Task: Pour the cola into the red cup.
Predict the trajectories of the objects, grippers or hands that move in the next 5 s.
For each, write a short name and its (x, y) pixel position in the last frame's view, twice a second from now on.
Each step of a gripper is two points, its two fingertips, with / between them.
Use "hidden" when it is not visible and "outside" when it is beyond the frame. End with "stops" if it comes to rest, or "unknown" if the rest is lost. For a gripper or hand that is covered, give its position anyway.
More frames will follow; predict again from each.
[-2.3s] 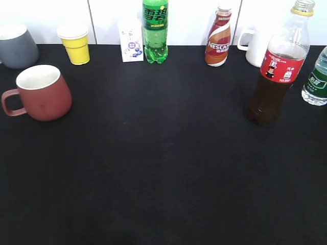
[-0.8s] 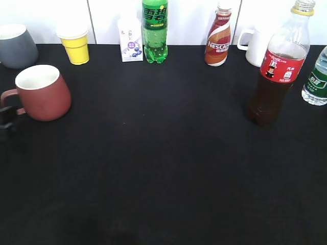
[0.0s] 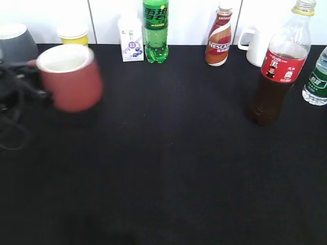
red mug: (70, 78) (95, 90) (113, 101) (113, 102) (122, 103) (171, 98) (204, 92) (226, 88) (227, 89) (206, 84) (148, 67)
cola bottle with red label: (281, 66) (281, 66) (281, 66) (281, 65) (278, 58) (284, 39) (300, 25) (308, 16) (308, 15) (304, 16) (293, 21)
robot's left gripper: (46, 66)/(49, 67) (96, 79)/(99, 81) (95, 81)/(98, 82) (95, 83)/(98, 85) (95, 85)/(98, 87) (171, 62)/(174, 65) (202, 53)/(206, 55) (203, 60)/(206, 62) (204, 60)/(207, 63) (205, 61)/(208, 64) (194, 50)/(197, 52)
robot's right gripper: outside outside (288, 91)/(318, 86) (258, 64)/(287, 58) (253, 58)/(272, 53) (257, 24)/(280, 8) (264, 22)/outside (267, 21)/outside (269, 19)/outside (270, 18)/outside (256, 18)/outside

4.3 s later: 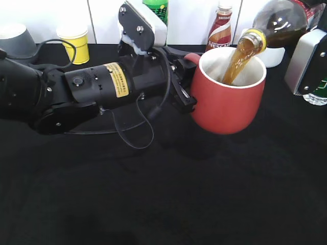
red mug: (227, 90) (169, 73) (111, 57) (84, 56) (79, 65) (74, 73) stops
cola bottle with red label: (308, 14) (297, 19) (286, 24) (279, 30) (274, 39) (269, 46) (257, 46) stops
robot's left gripper: (204, 61)/(208, 63) (205, 57)/(208, 60) (109, 44)/(112, 45) (43, 62)/(47, 62) (49, 68)/(60, 70) (25, 82)/(40, 84) (28, 81)/(43, 84) (3, 118)/(19, 119) outside outside outside
robot's right gripper: (270, 18)/outside (259, 19)/outside (258, 16)/(278, 14) (258, 18)/(277, 17) (259, 18)/(278, 17) (245, 37)/(264, 33) (236, 47)/(258, 40) (268, 83)/(298, 76) outside outside outside

